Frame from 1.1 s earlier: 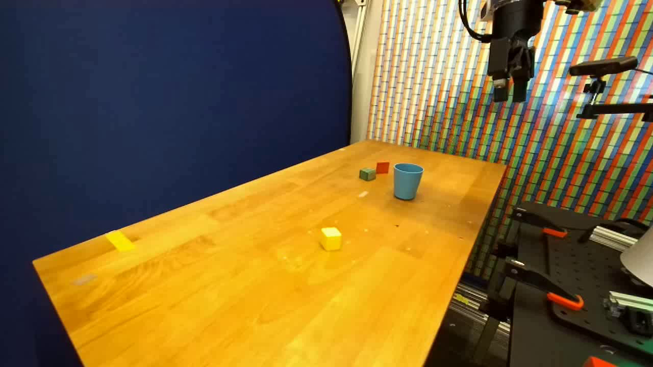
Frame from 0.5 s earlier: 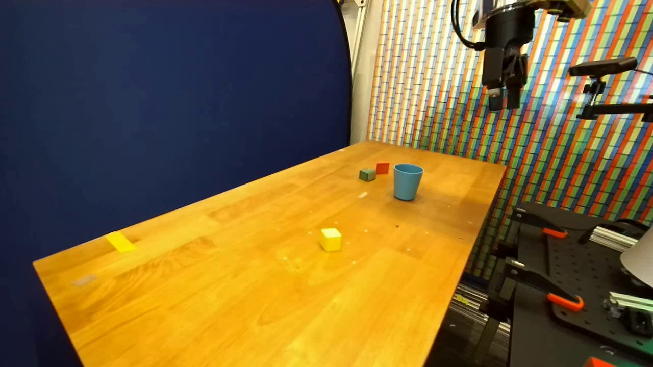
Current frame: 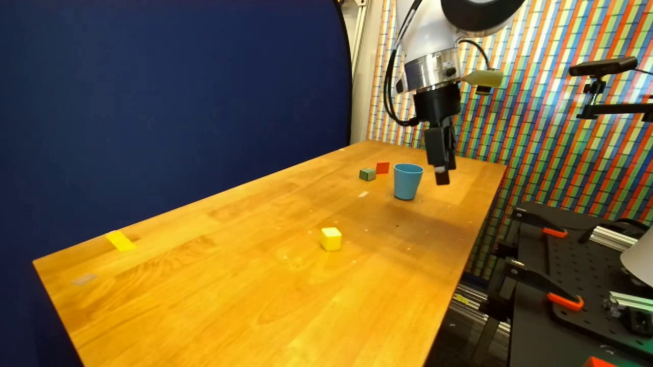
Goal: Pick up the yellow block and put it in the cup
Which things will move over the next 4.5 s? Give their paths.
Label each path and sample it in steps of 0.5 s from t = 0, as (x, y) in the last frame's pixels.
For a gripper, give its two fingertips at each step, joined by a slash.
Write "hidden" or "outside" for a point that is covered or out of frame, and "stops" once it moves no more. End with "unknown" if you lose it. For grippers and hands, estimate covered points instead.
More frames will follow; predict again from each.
yellow block: (331, 239) (331, 239) (321, 239) (311, 239) (311, 233) (312, 227) (313, 221) (363, 169) (400, 151) (411, 151)
gripper: (451, 168)/(444, 183) (381, 212)/(375, 232) (344, 224)/(337, 245) (335, 224)/(326, 245) (325, 233)/(317, 257) (317, 239)/(311, 259) (319, 223)/(316, 232) (369, 172)/(363, 178) (407, 147)/(399, 151) (421, 161)/(412, 165)

